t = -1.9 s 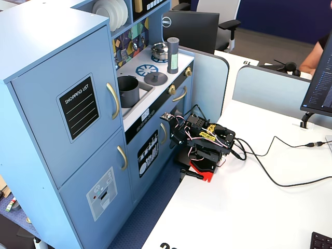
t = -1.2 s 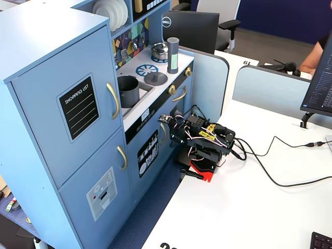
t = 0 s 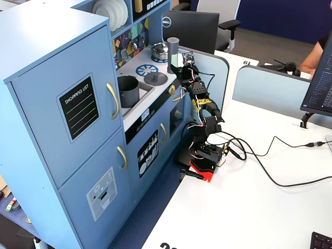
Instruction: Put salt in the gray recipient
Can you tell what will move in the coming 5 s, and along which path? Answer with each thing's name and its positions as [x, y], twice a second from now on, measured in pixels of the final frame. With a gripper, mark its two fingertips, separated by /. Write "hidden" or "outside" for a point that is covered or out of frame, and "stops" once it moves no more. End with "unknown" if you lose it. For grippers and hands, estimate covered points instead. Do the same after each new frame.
gray salt shaker with green label: [173, 56] [173, 56] [173, 56] [171, 56] [169, 52] [152, 53] [131, 65] [125, 69] [121, 68] [118, 63] [116, 68]
black robot gripper: [171, 65]/[181, 66] [165, 59]/[179, 60] [162, 54]/[177, 55] [162, 51]/[174, 53] [160, 46]/[172, 50] [145, 45]/[154, 56] [128, 56]/[130, 73] [125, 62]/[123, 75] [122, 62]/[118, 75] [118, 57]/[116, 72] [115, 60]/[114, 75]

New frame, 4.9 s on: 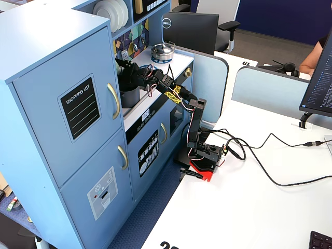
gray salt shaker with green label: [115, 67] [119, 71] [118, 67] [119, 63] [156, 46] [171, 46] [174, 50] [173, 55] stops
black robot gripper: [114, 59]/[114, 74] [120, 66]/[116, 77] [118, 60]/[115, 74] [116, 53]/[116, 69] [150, 36]/[159, 49] [163, 39]/[174, 45] [165, 45]/[178, 48] [164, 51]/[176, 53] [160, 54]/[175, 54] [165, 67]/[178, 66] [172, 102]/[177, 104]

